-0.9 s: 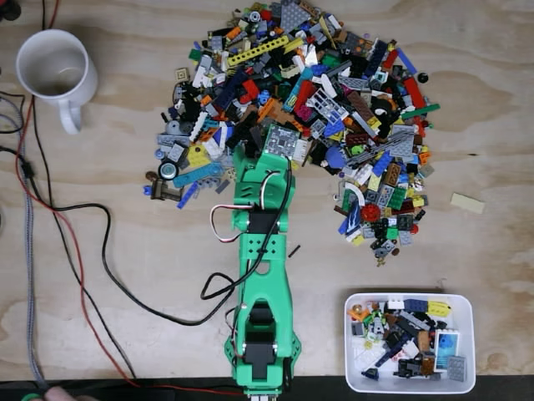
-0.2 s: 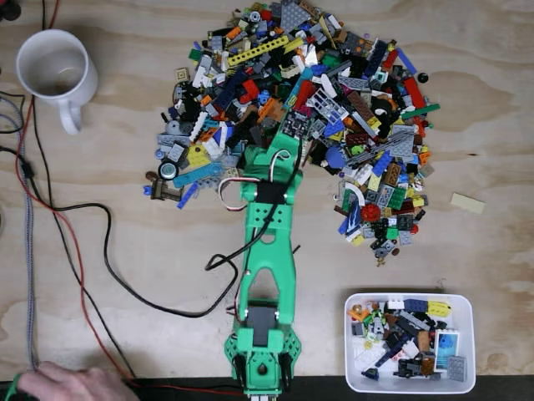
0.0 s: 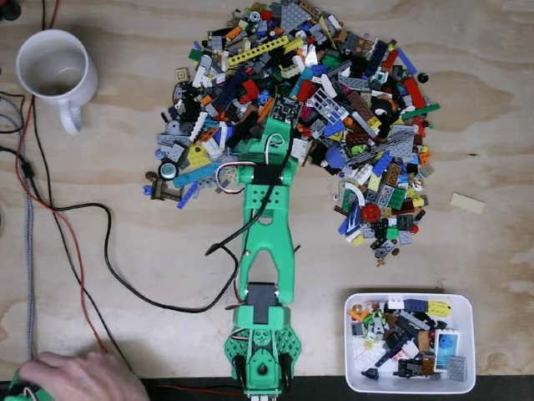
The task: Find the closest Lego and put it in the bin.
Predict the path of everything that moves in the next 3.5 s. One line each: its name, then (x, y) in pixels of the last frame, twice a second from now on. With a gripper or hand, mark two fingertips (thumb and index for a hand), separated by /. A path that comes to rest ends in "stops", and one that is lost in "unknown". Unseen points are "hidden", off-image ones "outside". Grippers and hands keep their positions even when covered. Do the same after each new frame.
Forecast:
black Lego piece: (242, 129) (243, 130) hidden (249, 138) (284, 145) hidden (383, 305) (383, 305)
human hand: (20, 373)/(39, 354) (25, 356)/(43, 340) (24, 352)/(43, 338) outside outside outside outside outside
gripper: (278, 165)/(260, 157) (273, 155)/(256, 152) (273, 154)/(268, 153) (271, 152)/(268, 152) (336, 176)/(334, 174) (399, 293)/(399, 290) (412, 348)/(418, 328) (357, 209)/(341, 192)

